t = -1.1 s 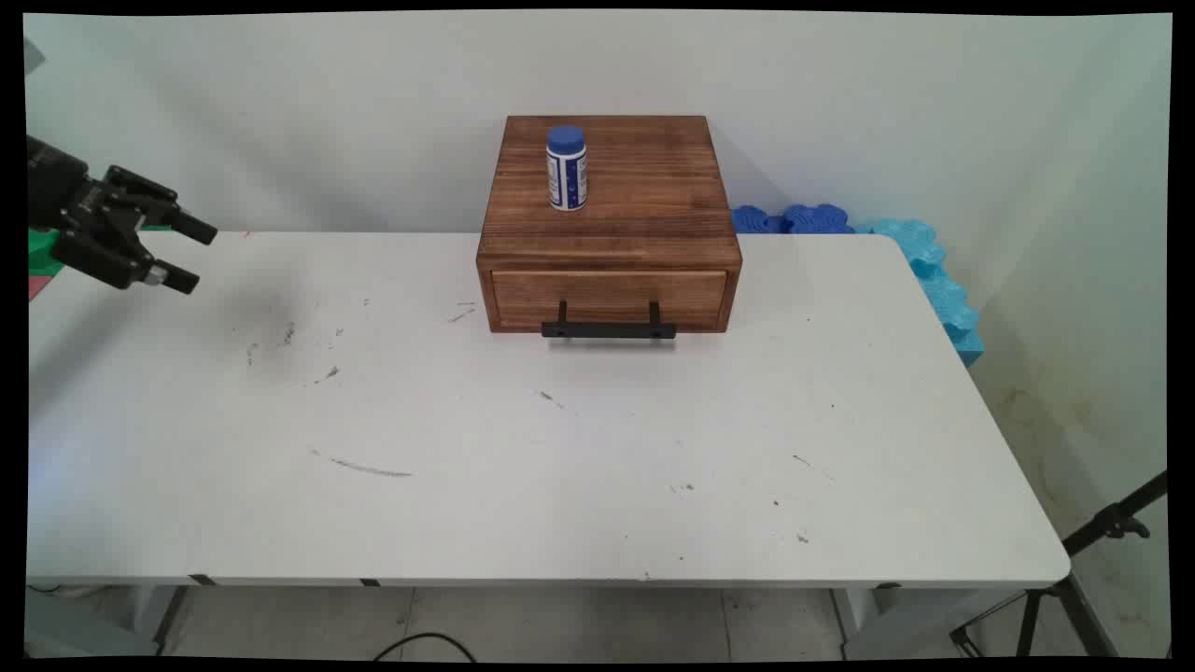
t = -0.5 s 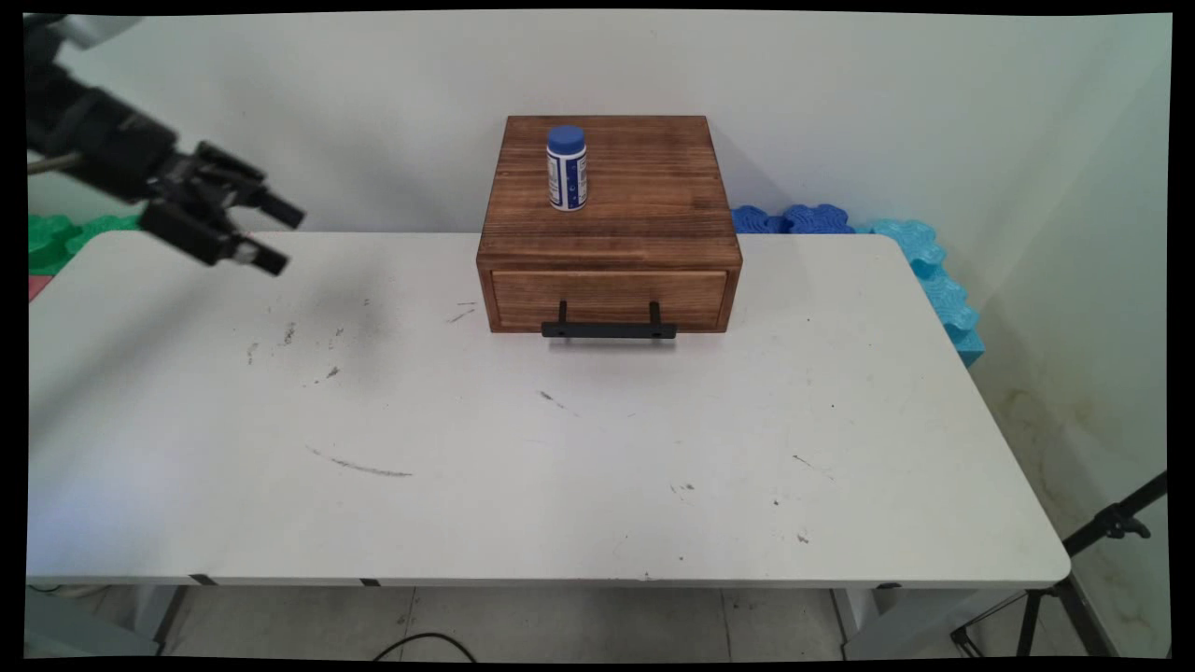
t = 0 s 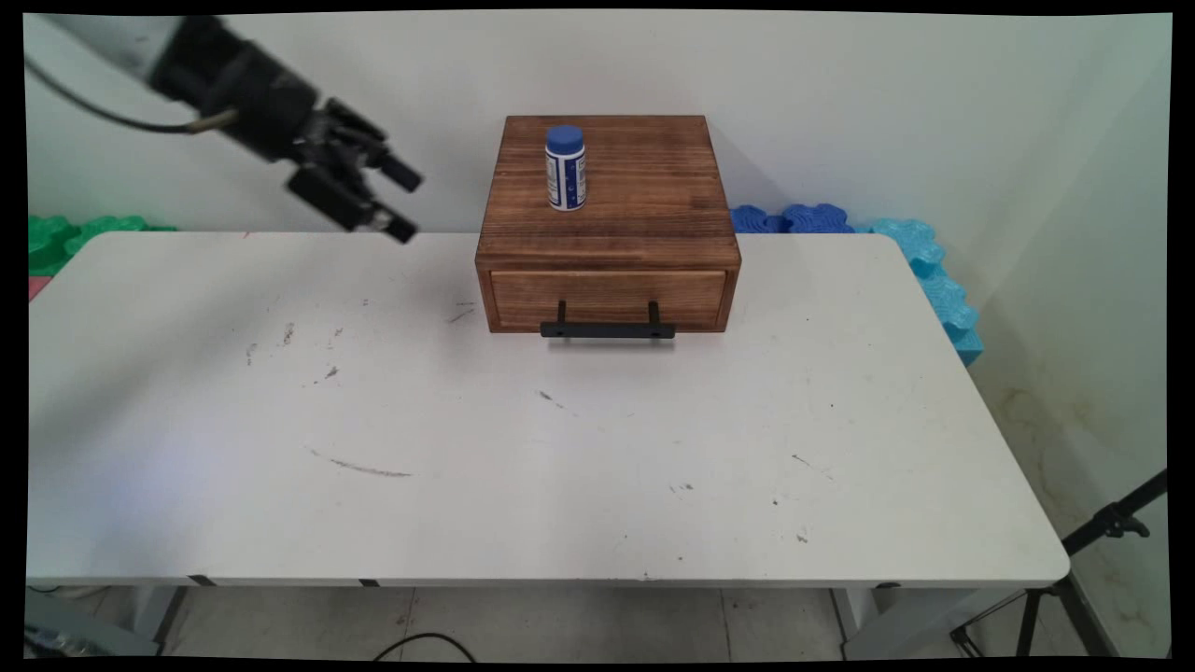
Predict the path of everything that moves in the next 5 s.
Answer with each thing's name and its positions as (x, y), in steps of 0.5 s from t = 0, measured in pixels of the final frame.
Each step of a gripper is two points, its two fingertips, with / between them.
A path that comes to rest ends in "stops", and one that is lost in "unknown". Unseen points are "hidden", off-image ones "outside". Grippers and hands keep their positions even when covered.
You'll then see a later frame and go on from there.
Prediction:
wooden drawer with black handle: (609, 302) (609, 302) (609, 302) (609, 302) (609, 302) (609, 308) (609, 318) (609, 334) (609, 353) (610, 373) (611, 390)
blue cardboard box: hidden hidden hidden hidden hidden hidden hidden (605, 284) (606, 304) (608, 331) (609, 353)
orange snack packet: hidden hidden hidden hidden hidden hidden hidden (646, 312) (646, 333) (648, 364) (649, 386)
black robot gripper: (418, 183)/(411, 235) (514, 196)/(514, 252) (573, 248)/(570, 304) (594, 287)/(590, 346) (603, 315)/(601, 371) (608, 340)/(609, 396) (612, 366)/(617, 424) (611, 403)/(617, 463) (608, 446)/(613, 508) (605, 490)/(611, 556) (605, 522)/(612, 591)

